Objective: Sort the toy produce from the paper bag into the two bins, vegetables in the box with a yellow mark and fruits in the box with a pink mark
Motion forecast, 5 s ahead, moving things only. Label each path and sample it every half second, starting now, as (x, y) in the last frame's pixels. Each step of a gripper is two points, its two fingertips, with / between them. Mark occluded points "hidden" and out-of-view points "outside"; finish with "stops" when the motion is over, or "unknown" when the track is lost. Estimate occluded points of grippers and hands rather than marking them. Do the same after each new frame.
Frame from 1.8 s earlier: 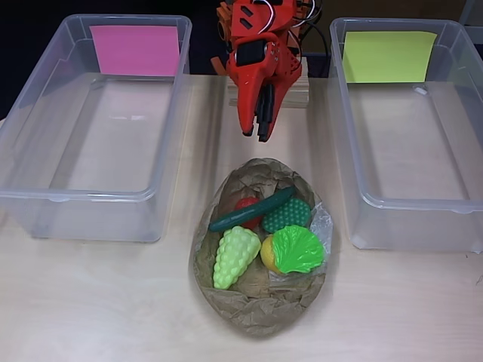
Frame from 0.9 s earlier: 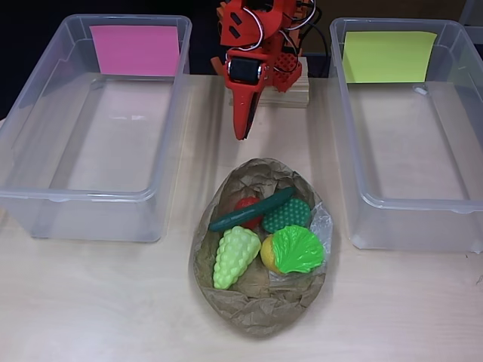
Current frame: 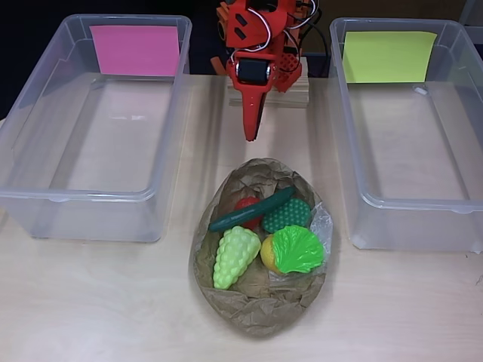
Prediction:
dark green toy cucumber: (252, 211) (252, 211) (252, 211) (252, 211) (252, 213) (253, 219) (254, 213) (253, 205) (261, 189) (302, 138) (365, 68)
red toy strawberry: (248, 213) (248, 213) (248, 213) (248, 213) (247, 211) (244, 205) (243, 205) (238, 211) (241, 215) (246, 213) (246, 213)
gripper: (251, 139)/(251, 139) (261, 133)/(261, 133) (271, 115)/(271, 115) (270, 169)/(270, 171) (258, 202)/(267, 227) (252, 213)/(259, 236) (253, 200)/(259, 223) (249, 214)/(252, 228) (260, 206)/(260, 207) (300, 160)/(300, 161) (390, 83)/(389, 85)

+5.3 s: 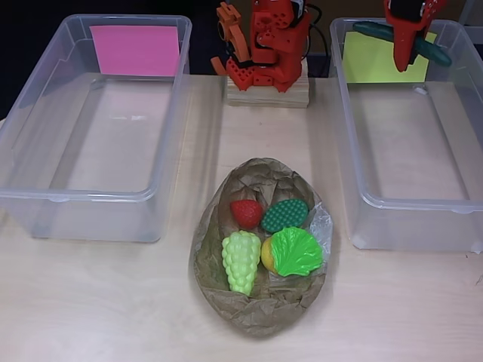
dark green toy cucumber: (403, 40) (390, 88) (377, 137) stops
bright green toy lettuce leaf: (296, 252) (296, 252) (296, 252) (296, 252) (296, 252) (296, 252) (295, 253) (294, 251) (292, 248) (353, 166) (402, 98)
yellow toy lemon: (278, 255) (278, 255) (278, 255) (278, 255) (278, 255) (278, 255) (277, 254) (275, 261) (272, 273) stops
gripper: (412, 66)/(409, 68) (430, 80)/(415, 100) (460, 88)/(466, 100) (355, 173)/(345, 177) (285, 214)/(247, 218) (301, 246)/(256, 247) (323, 254)/(263, 239) (312, 268)/(288, 260) (298, 247)/(298, 247) (325, 168)/(325, 168) (411, 83)/(411, 83)

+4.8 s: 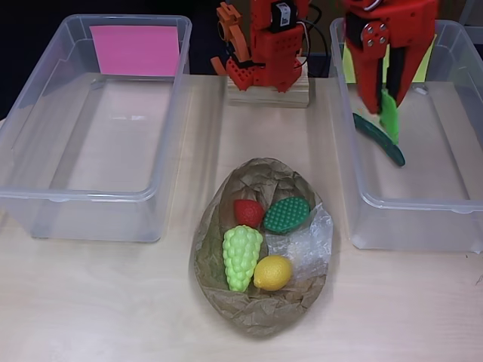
bright green toy lettuce leaf: (389, 116) (420, 70) (420, 114) (408, 121) (403, 124) stops
light green toy grapes: (241, 256) (241, 256) (241, 256) (241, 256) (241, 256) (241, 256) (241, 256) (246, 259) (252, 260) (259, 208) (212, 128)
yellow toy lemon: (272, 273) (272, 273) (272, 273) (272, 273) (272, 273) (272, 273) (272, 273) (277, 273) (283, 272) (249, 254) (251, 263)
gripper: (389, 115)/(389, 115) (424, 69)/(424, 69) (443, 80)/(427, 85) (457, 85)/(441, 92) (384, 151)/(360, 161) (277, 225)/(237, 226) (275, 249)/(217, 246) (275, 254)/(232, 251) (274, 249)/(240, 252) (279, 209)/(242, 216) (246, 126)/(208, 126)

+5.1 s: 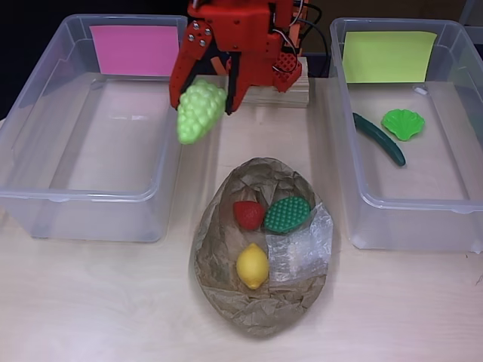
light green toy grapes: (200, 111) (131, 75) (112, 88) (143, 92) (146, 79) stops
yellow toy lemon: (253, 266) (255, 264) (245, 262) (248, 264) (249, 263) (249, 263) (249, 264) (258, 263) (257, 231) (159, 122) (120, 102)
gripper: (230, 116)/(192, 113) (155, 80)/(127, 68) (134, 95)/(108, 78) (127, 92)/(91, 73) (152, 121)/(88, 117) (260, 214)/(205, 227) (295, 256)/(240, 260) (277, 266)/(245, 270) (272, 231)/(245, 239) (178, 133)/(148, 131) (127, 105)/(103, 93)

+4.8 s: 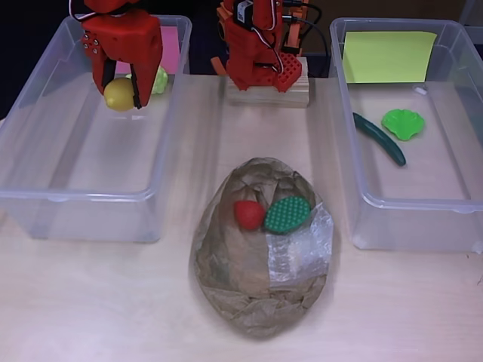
yellow toy lemon: (121, 94) (118, 113) (85, 123) (87, 128) (90, 132) (84, 131) (77, 128) stops
bumpy dark green toy gourd: (287, 215) (287, 215) (287, 215) (287, 215) (287, 215) (287, 215) (286, 213) (282, 208) (272, 200) (282, 178) (368, 99)
gripper: (137, 105)/(114, 98) (130, 105)/(93, 85) (120, 92)/(74, 71) (219, 132)/(166, 114) (280, 177)/(238, 150) (309, 225)/(275, 192) (314, 253)/(277, 221) (293, 245)/(269, 221) (282, 234)/(279, 232) (268, 213)/(265, 212) (360, 114)/(355, 114)

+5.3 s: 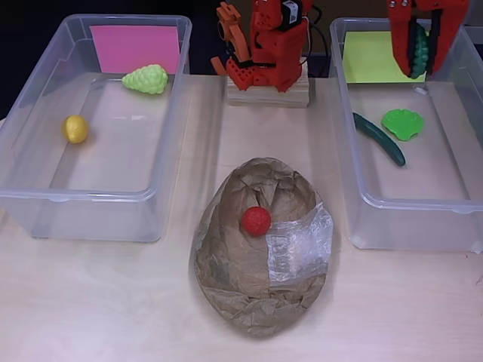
bumpy dark green toy gourd: (420, 51) (408, 72) (388, 95) stops
red toy strawberry: (256, 221) (258, 221) (257, 221) (257, 221) (257, 221) (257, 221) (257, 213) (256, 198) (240, 184) (204, 169) (167, 154)
gripper: (429, 77)/(424, 78) (429, 84)/(404, 88) (449, 82)/(419, 91) (395, 140)/(359, 148) (292, 201)/(258, 202) (284, 226)/(248, 227) (280, 226)/(243, 226) (277, 226)/(260, 229) (231, 159)/(209, 159) (152, 109)/(113, 98) (152, 113)/(110, 102)

